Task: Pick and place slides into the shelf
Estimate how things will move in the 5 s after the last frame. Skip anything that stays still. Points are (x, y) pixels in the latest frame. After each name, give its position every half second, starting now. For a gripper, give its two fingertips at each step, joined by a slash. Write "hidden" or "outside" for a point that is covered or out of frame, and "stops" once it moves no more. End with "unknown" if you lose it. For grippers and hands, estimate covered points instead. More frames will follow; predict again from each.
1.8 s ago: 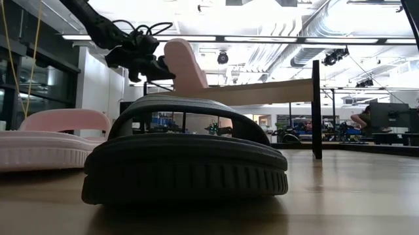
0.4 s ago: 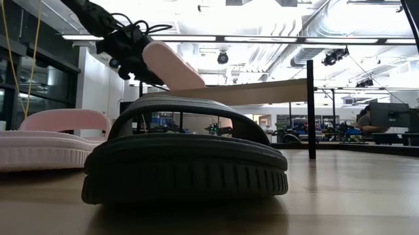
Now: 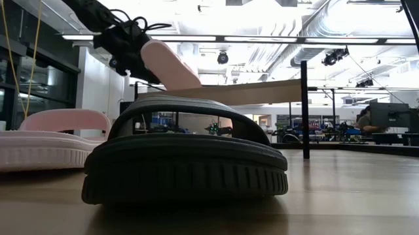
pink slide sandal: (171, 67) (170, 66) (168, 65) (166, 72) (164, 79) (164, 82) (164, 82) (164, 82) (164, 82) (164, 82) (169, 82)
wooden shelf with black legs: (221, 102) (218, 102) (212, 102) stops
robot's left gripper: (163, 82)/(158, 84) (161, 80)/(156, 83) (156, 74)/(152, 77) (156, 64)/(153, 66) (164, 55)/(162, 55) (158, 37)/(162, 38) (150, 23)/(155, 23) (150, 25)/(155, 25) stops
robot's right gripper: outside outside outside outside (201, 13)/(202, 18) (202, 56)/(205, 57) (188, 51)/(191, 49) (179, 65)/(183, 62) (182, 72)/(185, 70) (179, 82)/(182, 79) (184, 82)/(186, 80)

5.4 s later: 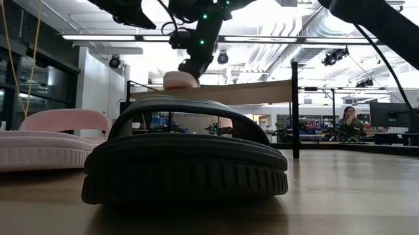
pink slide sandal: (181, 81) (189, 81) (194, 79) stops
robot's left gripper: (149, 27)/(154, 27) (149, 27)/(154, 27) (149, 27)/(154, 27) (150, 27)/(154, 27) (150, 27)/(154, 27) (152, 28)/(155, 26) (150, 38)/(150, 33) (146, 42)/(143, 34) (134, 52)/(130, 43) (121, 49)/(111, 32) (103, 83)/(94, 65)
robot's right gripper: (193, 81)/(193, 81) (205, 80)/(205, 80) (208, 73)/(208, 73) (214, 73)/(214, 73) (212, 81)/(215, 78) (209, 78)/(215, 71) (197, 70)/(203, 66) (189, 66)/(196, 65) (151, 29)/(158, 39) (151, 22)/(159, 30) (162, 28)/(168, 35)

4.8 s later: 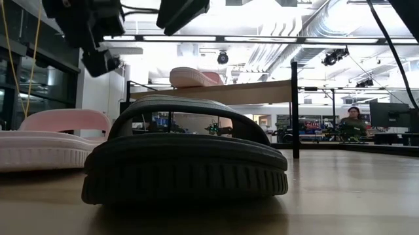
pink slide sandal: (51, 142) (51, 142) (51, 142) (51, 142) (51, 142) (49, 144) (48, 144) (46, 146) (53, 142) (86, 116) (118, 67)
robot's left gripper: (104, 70)/(93, 51) (104, 92)/(97, 74) (105, 108)/(101, 89) (99, 124)/(96, 106) (90, 134)/(87, 114) (82, 128)/(74, 105) (81, 130)/(73, 107) (76, 117)/(75, 116) (78, 110)/(78, 110) (108, 65)/(108, 65) (124, 20)/(124, 20)
robot's right gripper: (162, 28)/(168, 36) (162, 28)/(167, 35) (162, 28)/(166, 35) (162, 26)/(166, 33) (162, 26)/(166, 33) (159, 24)/(163, 31) (159, 23)/(163, 31) (159, 24)/(163, 31) (159, 24)/(163, 30) (147, 11)/(157, 20) outside

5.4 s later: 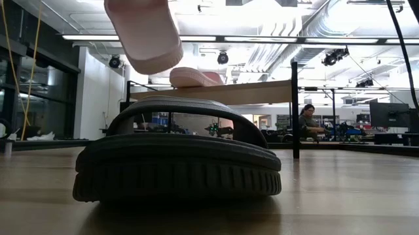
pink slide sandal: (144, 27) (148, 14) (160, 5) (162, 8) (160, 7) (157, 11) (154, 14) (153, 24) (152, 39) (156, 60) (158, 69)
robot's right gripper: outside outside outside outside outside outside outside outside (171, 23)/(171, 24) (174, 45)/(174, 46) (176, 54)/(177, 55)

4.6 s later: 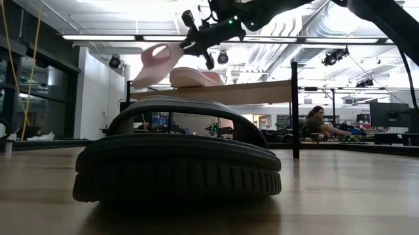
pink slide sandal: (157, 65) (159, 70) (161, 73) (163, 76) stops
robot's right gripper: (175, 49)/(175, 50) (176, 55)/(177, 56) (179, 62)/(181, 64) (181, 66)/(183, 69) (182, 69)/(190, 76) (193, 81)/(204, 89) (193, 76)/(205, 83) (185, 57)/(194, 64) (188, 61)/(189, 62) (189, 63)/(189, 63) (189, 79)/(189, 79)

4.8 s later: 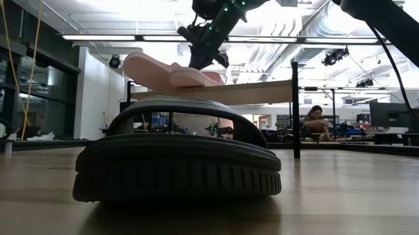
pink slide sandal: (196, 78) (196, 78) (196, 78) (196, 78) (196, 78) (194, 78) (190, 79) (187, 79) stops
pink slide sandal: (164, 74) (162, 81) (161, 82) (161, 82) (161, 82) (160, 82) (158, 82) stops
robot's left gripper: outside outside outside outside outside outside outside outside outside outside (100, 3)/outside
robot's right gripper: (188, 75)/(188, 75) (191, 81)/(191, 81) (196, 68)/(196, 68) (219, 70)/(219, 70) (224, 71)/(224, 71) (220, 77)/(220, 77) (210, 77)/(210, 77) (212, 80)/(212, 80) (209, 69)/(209, 69) (194, 39)/(194, 39) (182, 23)/(182, 23)

